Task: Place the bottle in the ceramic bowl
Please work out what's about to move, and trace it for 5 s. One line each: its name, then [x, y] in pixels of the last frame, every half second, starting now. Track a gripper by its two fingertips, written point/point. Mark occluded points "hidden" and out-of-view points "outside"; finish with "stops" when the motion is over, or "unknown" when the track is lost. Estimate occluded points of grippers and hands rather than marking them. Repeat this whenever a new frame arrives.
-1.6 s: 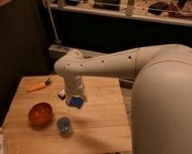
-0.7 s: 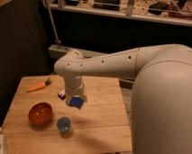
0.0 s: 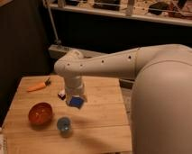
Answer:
robot's right gripper: [68, 101]/[87, 99] [68, 101]/[87, 99] [68, 101]/[87, 99] [65, 103]/[84, 100] [52, 107]/[71, 103] [36, 115]/[56, 107] [21, 123]/[42, 113] [4, 134]/[26, 121] outside/[12, 130] outside/[5, 138] outside/[4, 143]

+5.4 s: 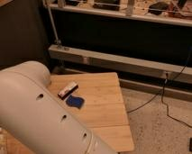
white bottle: [1, 144] [1, 144] [1, 144] [1, 144] [1, 144] [1, 144] [1, 144] [1, 143] [2, 143] [3, 141] [10, 132]
robot's right gripper: outside/[3, 144] outside/[4, 145] outside/[4, 144] outside/[4, 144] outside/[4, 144] outside/[5, 142] outside/[8, 139] outside/[2, 142] outside [1, 130]/[3, 129] [10, 118]/[11, 117]

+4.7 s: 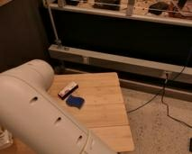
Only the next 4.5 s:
white bottle: [4, 138] [14, 128] [22, 120] [28, 114] [33, 111] [36, 113] [39, 113] stops
robot's right gripper: [4, 124]/[6, 123] [14, 115]/[16, 115] [18, 114]/[20, 113] [29, 102]/[30, 102] [32, 99]/[34, 98] [33, 104]/[40, 101] [29, 107]/[48, 99] [28, 108]/[49, 99] [28, 107]/[50, 99] [38, 101]/[60, 97]

